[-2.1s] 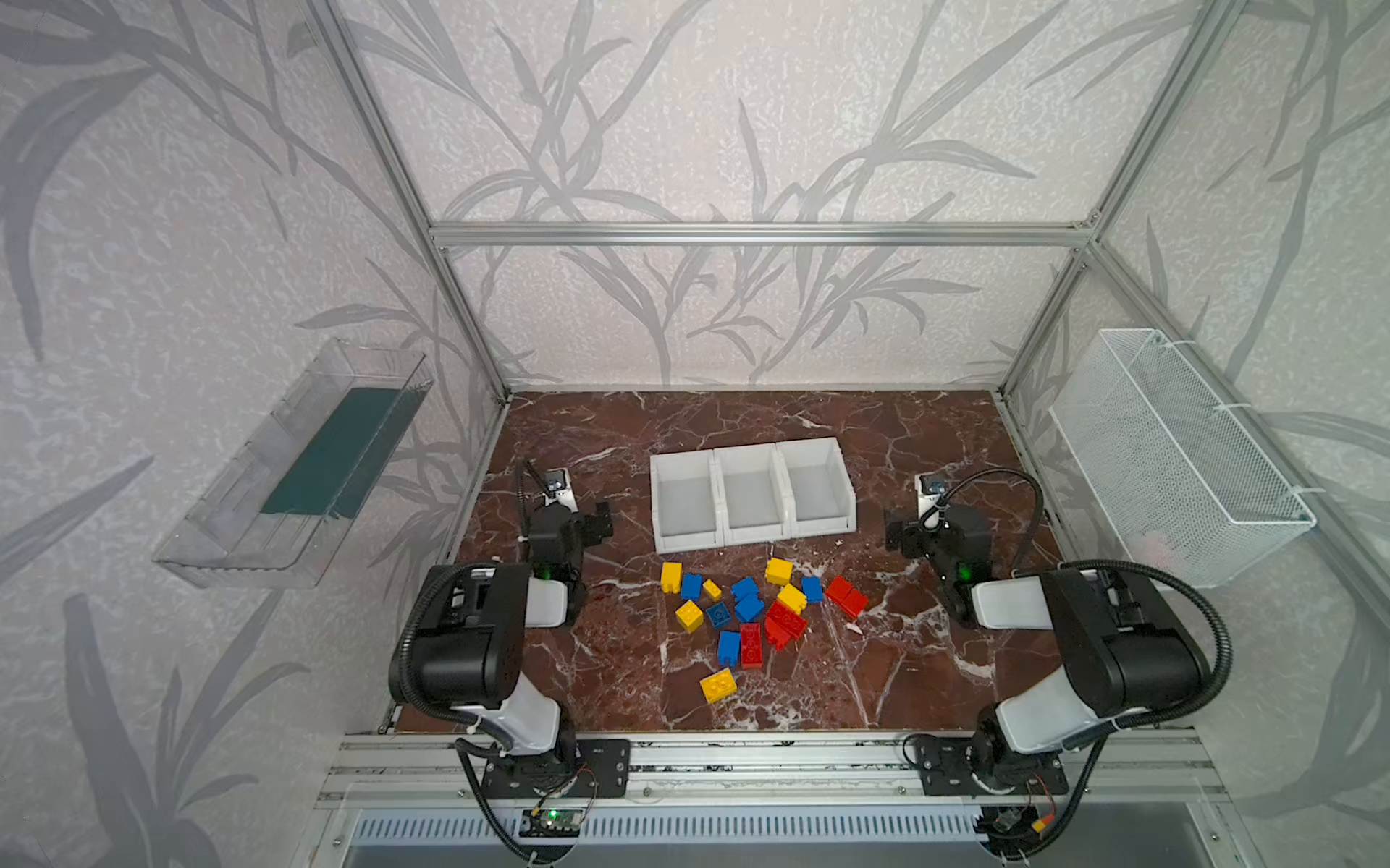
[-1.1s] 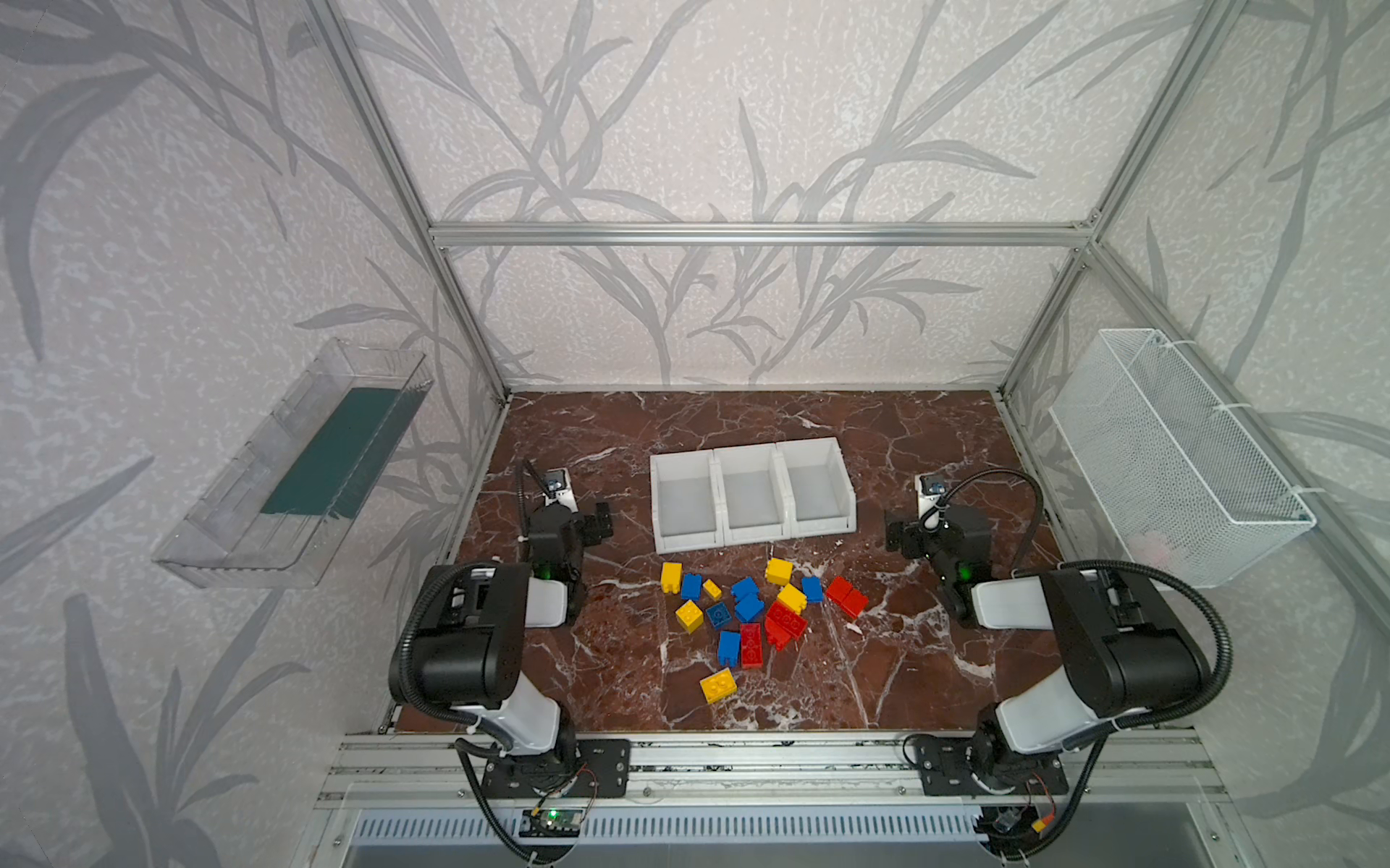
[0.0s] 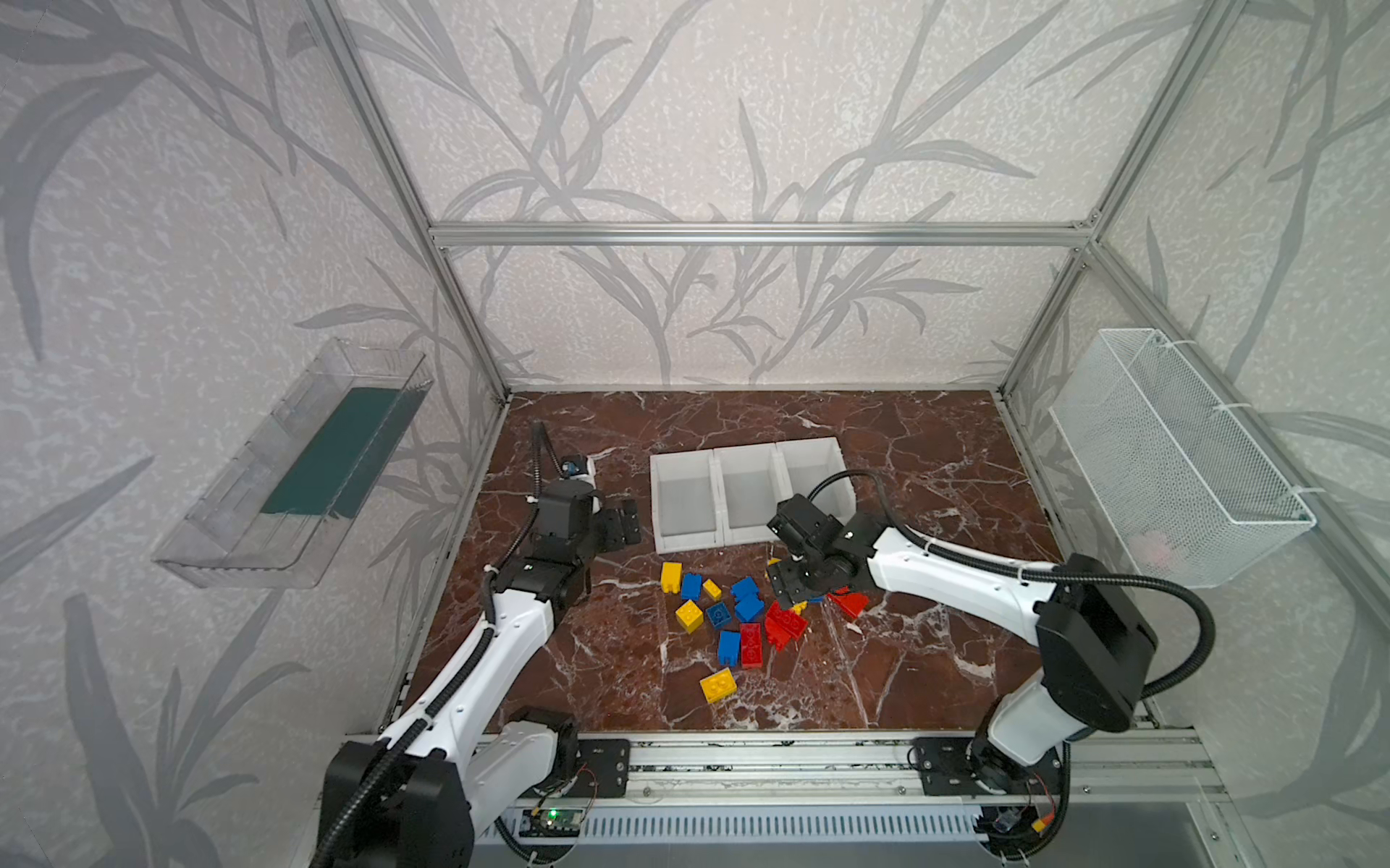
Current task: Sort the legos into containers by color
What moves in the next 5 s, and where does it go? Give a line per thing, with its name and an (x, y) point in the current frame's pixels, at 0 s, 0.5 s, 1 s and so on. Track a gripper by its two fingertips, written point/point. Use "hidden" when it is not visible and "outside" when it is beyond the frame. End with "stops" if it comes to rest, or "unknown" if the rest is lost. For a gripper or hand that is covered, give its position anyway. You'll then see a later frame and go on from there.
yellow square brick: (778, 571) hidden hidden hidden hidden hidden (810, 508) stops
robot's left gripper: (580, 514)/(633, 506) (582, 520)/(636, 511) (585, 522)/(638, 513) (586, 525)/(639, 516) (587, 526)/(639, 516) (588, 525)/(640, 515) (594, 529)/(646, 519) (623, 549)/(675, 547) (652, 574)/(699, 575) (707, 586)/(746, 602) (732, 603)/(759, 622)
robot's right gripper: (776, 590)/(819, 575) (759, 573)/(798, 567) (765, 571)/(794, 567) (767, 568)/(793, 567) (788, 548)/(814, 547) (806, 495)/(832, 496) (795, 503)/(831, 503) (815, 520)/(854, 519) (819, 559)/(860, 555) (827, 570)/(868, 569) (833, 571)/(874, 572)

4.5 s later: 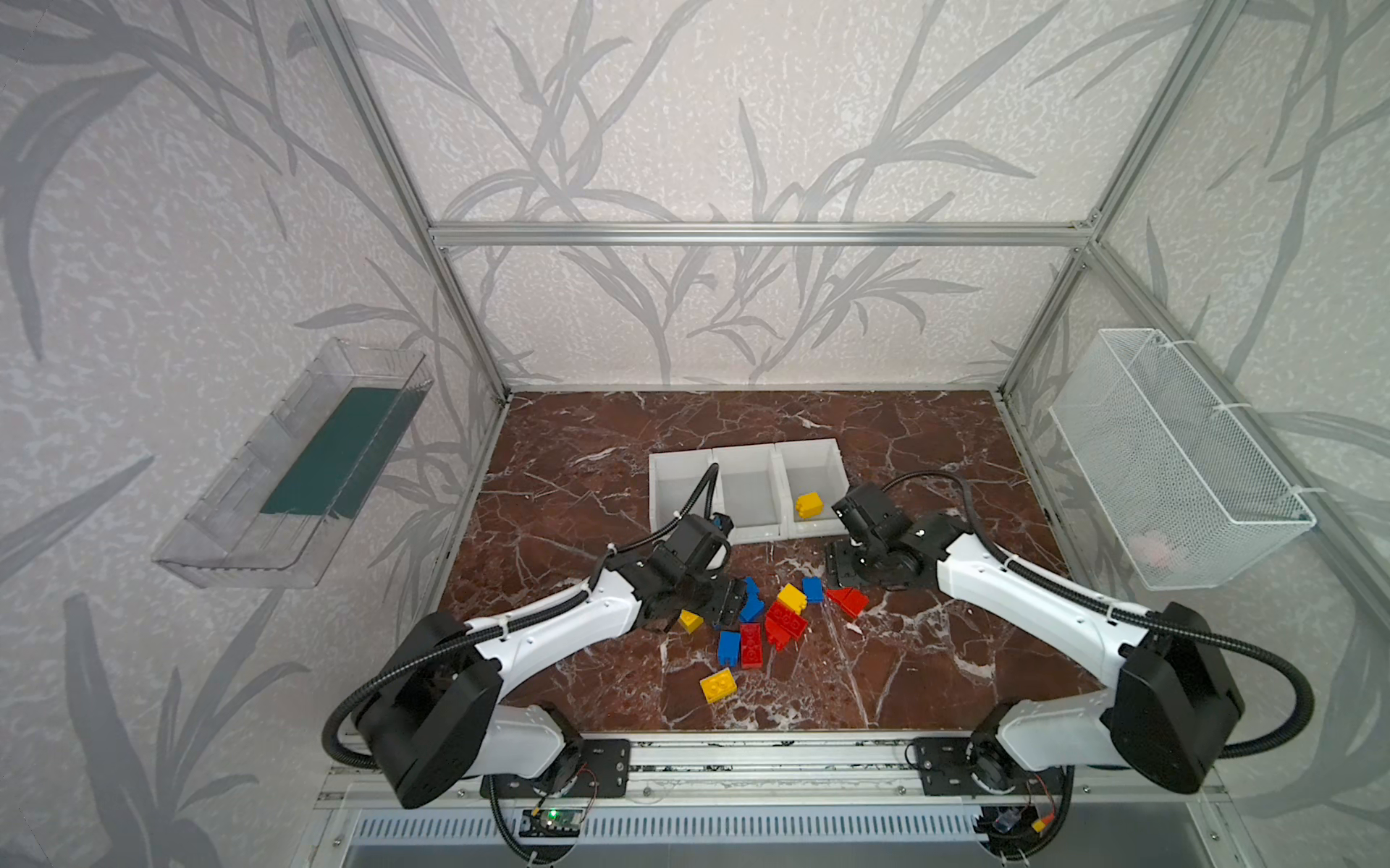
blue square brick: (749, 608) hidden hidden hidden hidden (743, 512) stops
robot's left gripper: (707, 586)/(746, 602) (732, 603)/(759, 622) (739, 605)/(756, 617) (767, 530)/(783, 539) (736, 495)/(758, 503) (726, 483)/(766, 495) (686, 479)/(738, 491) (635, 514)/(692, 517) (623, 539)/(679, 540) stops
robot's right gripper: (827, 570)/(868, 569) (833, 571)/(874, 572) (837, 571)/(878, 573) (842, 567)/(884, 570) (847, 567)/(888, 570) (848, 567)/(890, 570) (832, 586)/(873, 582) (781, 635)/(810, 619) (757, 641)/(779, 625) stops

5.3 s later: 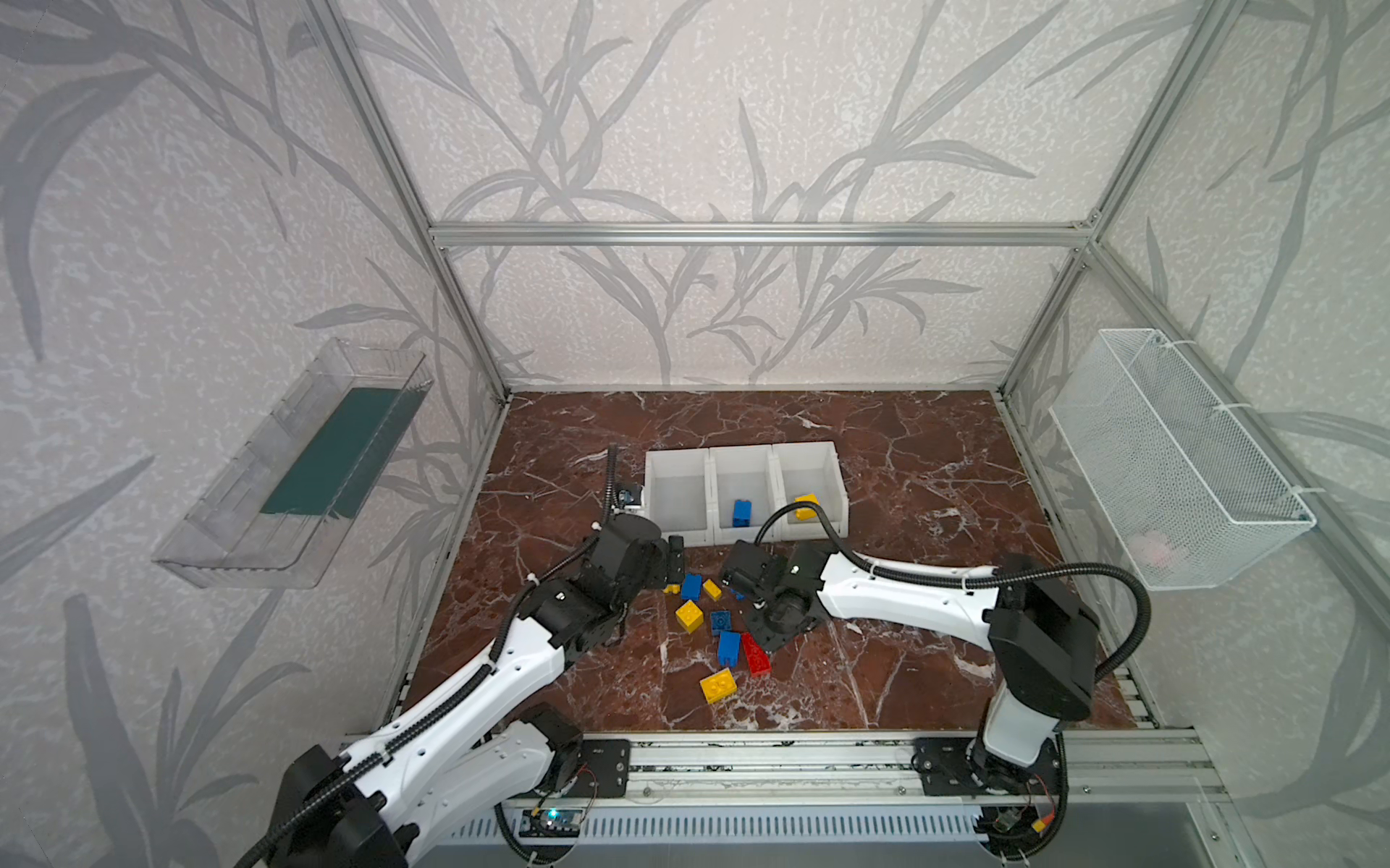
short red brick: hidden (773, 631) hidden hidden hidden hidden (675, 514) (681, 509) (682, 508) hidden hidden
robot's left gripper: (618, 538)/(676, 540) (604, 543)/(663, 540) (606, 551)/(664, 548) (606, 551)/(664, 549) (604, 550)/(662, 547) (590, 553)/(649, 546) (585, 563)/(645, 554) (591, 569)/(649, 561) (619, 579)/(673, 581) (648, 567)/(684, 572) (666, 572)/(684, 574)
robot's right gripper: (766, 633)/(775, 627) (747, 604)/(757, 597) (764, 642)/(780, 629) (771, 645)/(786, 632) (771, 643)/(782, 633) (711, 568)/(724, 560) (665, 513)/(681, 505) (671, 519)/(697, 507) (754, 534)/(783, 524) (795, 553)/(826, 547) (803, 548)/(834, 543)

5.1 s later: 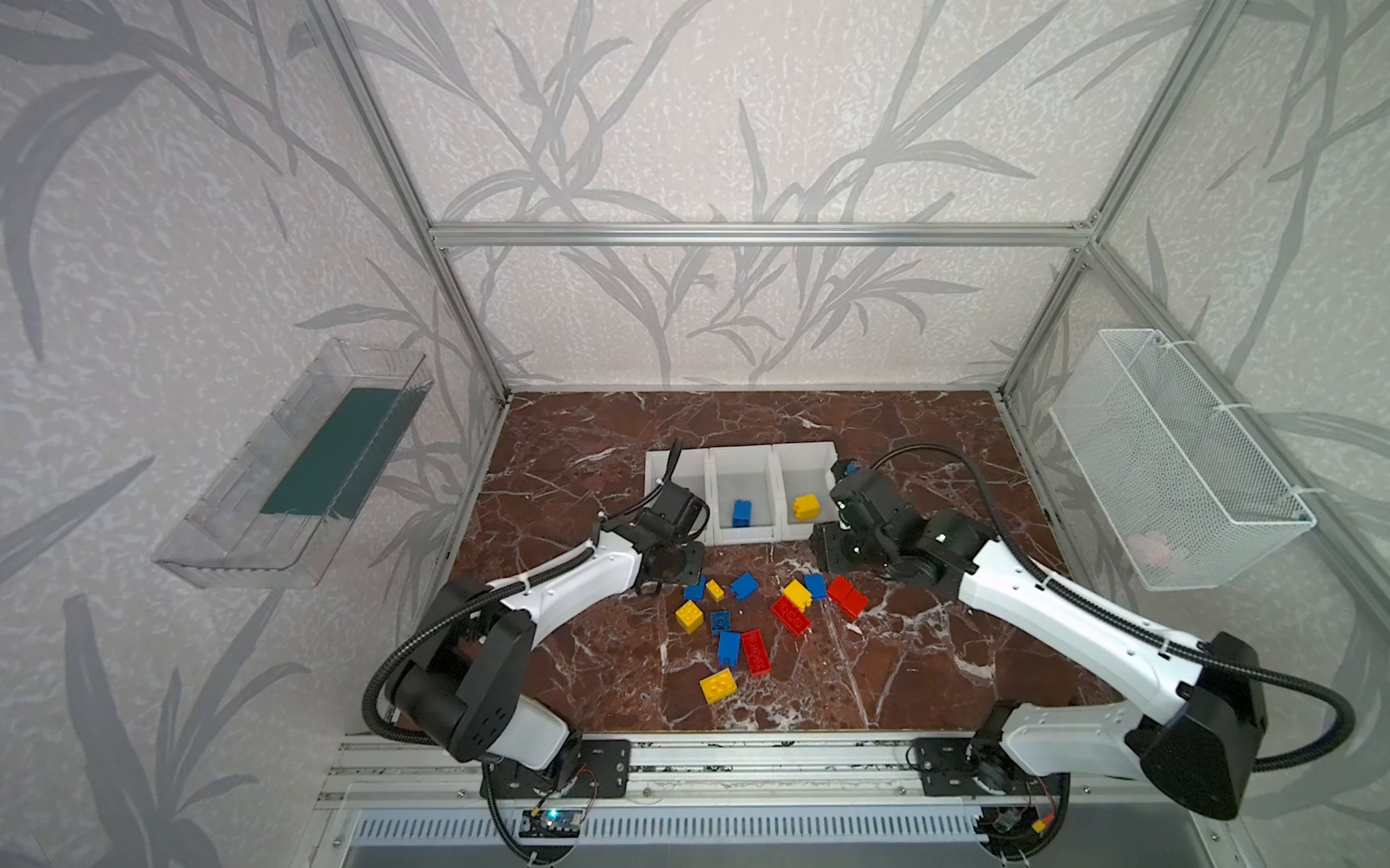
yellow brick: hidden (762, 490) (810, 475) (814, 475) (814, 475) (814, 475) (814, 475) (814, 475) (814, 475) hidden (814, 475)
long red brick: (790, 614) (790, 614) (790, 614) (790, 614) (790, 614) hidden hidden hidden hidden (699, 508) (682, 512)
robot's left gripper: (676, 563)/(694, 566) (758, 479)/(774, 482) (797, 470)/(822, 474) (773, 476)/(804, 482) (681, 497)/(721, 501) (644, 530)/(687, 529) (641, 533)/(684, 531) (641, 533)/(684, 531) (639, 535)/(682, 533) (620, 551)/(664, 545) (613, 565)/(657, 556)
robot's right gripper: (812, 541)/(844, 537) (875, 540)/(909, 541) (884, 550)/(919, 552) (881, 554)/(917, 555) (829, 603)/(863, 595) (780, 629)/(809, 614) (782, 635)/(811, 620) (783, 635)/(804, 623) (782, 633)/(797, 624) (712, 542)/(727, 533) (676, 518)/(693, 509)

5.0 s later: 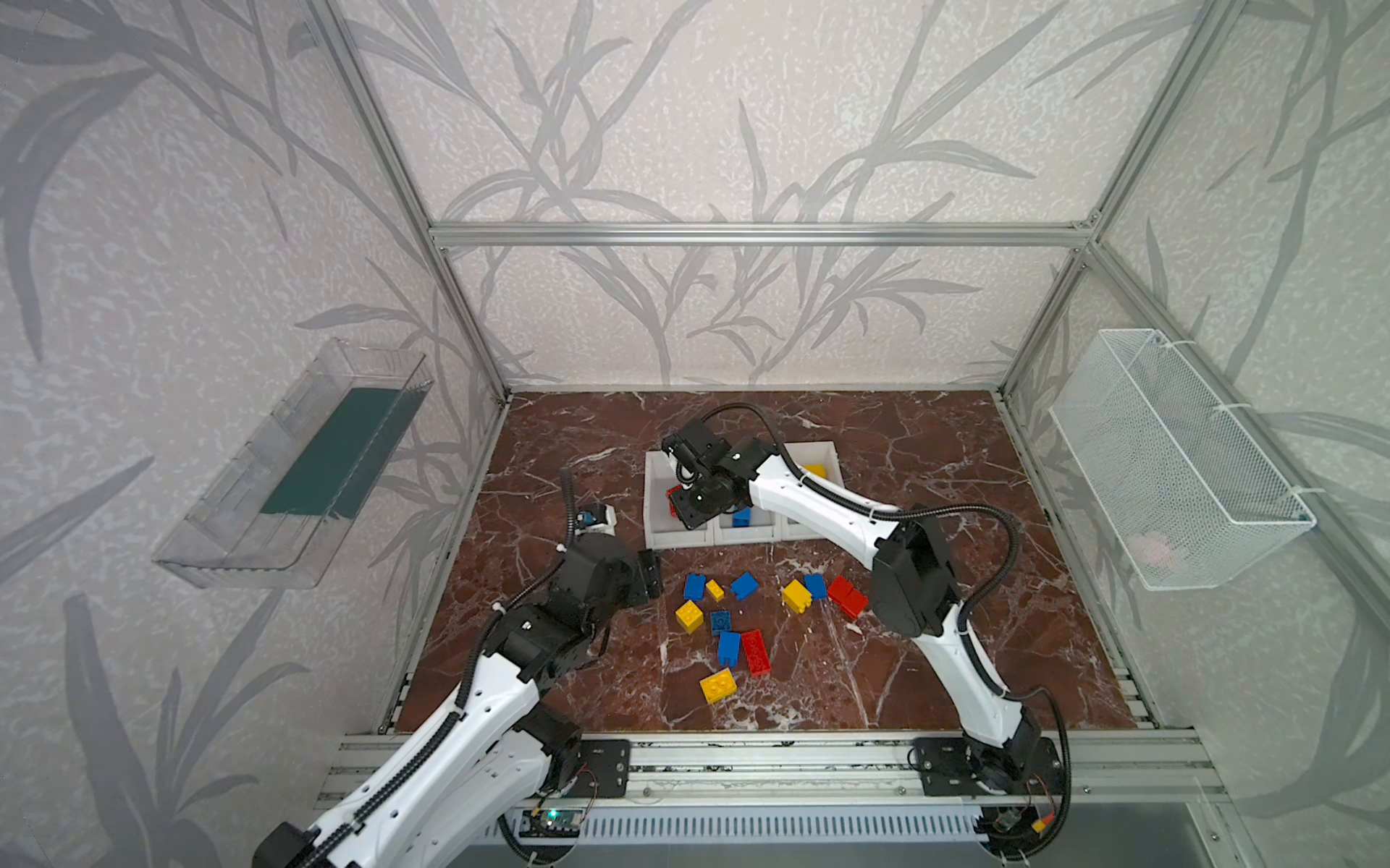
yellow square brick: (688, 616) (688, 616) (688, 616) (693, 616) (699, 616) hidden hidden (767, 515) (813, 479) (821, 493) (821, 493)
robot's left gripper: (613, 565)/(657, 556) (618, 568)/(661, 559) (643, 584)/(683, 576) (671, 613)/(710, 606) (692, 602)/(732, 598) (693, 611)/(722, 611) (700, 606)/(717, 607) (761, 502)/(777, 504) (800, 463)/(821, 466) (771, 479)/(801, 484) (676, 512)/(712, 511)
robot's right gripper: (676, 518)/(693, 509) (682, 522)/(710, 508) (756, 550)/(787, 539) (785, 562)/(818, 555) (786, 565)/(820, 558) (787, 567)/(820, 560) (792, 564)/(825, 558) (859, 544)/(895, 545) (870, 557)/(907, 557) (870, 563)/(908, 564) (826, 603)/(860, 594)

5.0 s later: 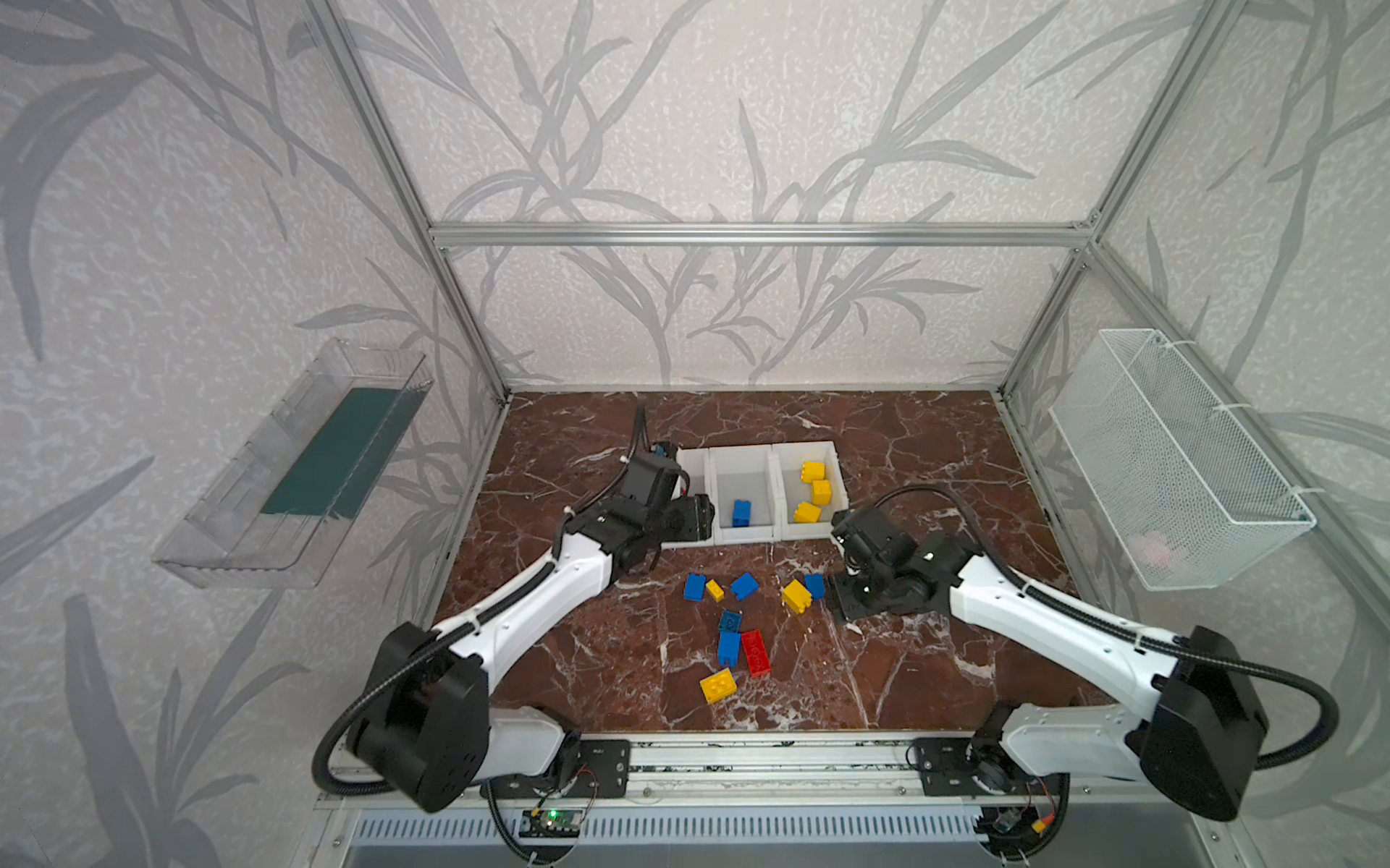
yellow brick: (797, 595) hidden hidden (797, 595) (797, 595) (797, 595) (797, 595) hidden hidden (806, 503) hidden
robot's left gripper: (676, 512)/(712, 511) (649, 541)/(687, 535) (647, 544)/(685, 537) (647, 544)/(684, 538) (645, 547)/(683, 540) (644, 547)/(681, 539) (643, 547)/(681, 540) (641, 548)/(679, 541) (641, 557)/(678, 549) (647, 568)/(684, 559) (668, 583)/(704, 578)
robot's right gripper: (826, 603)/(860, 594) (786, 601)/(814, 588) (783, 604)/(804, 593) (782, 601)/(801, 590) (780, 596)/(804, 581) (784, 599)/(799, 590) (783, 600)/(799, 590) (783, 592)/(797, 583) (805, 504)/(821, 500) (788, 495)/(818, 491) (805, 507)/(836, 505)

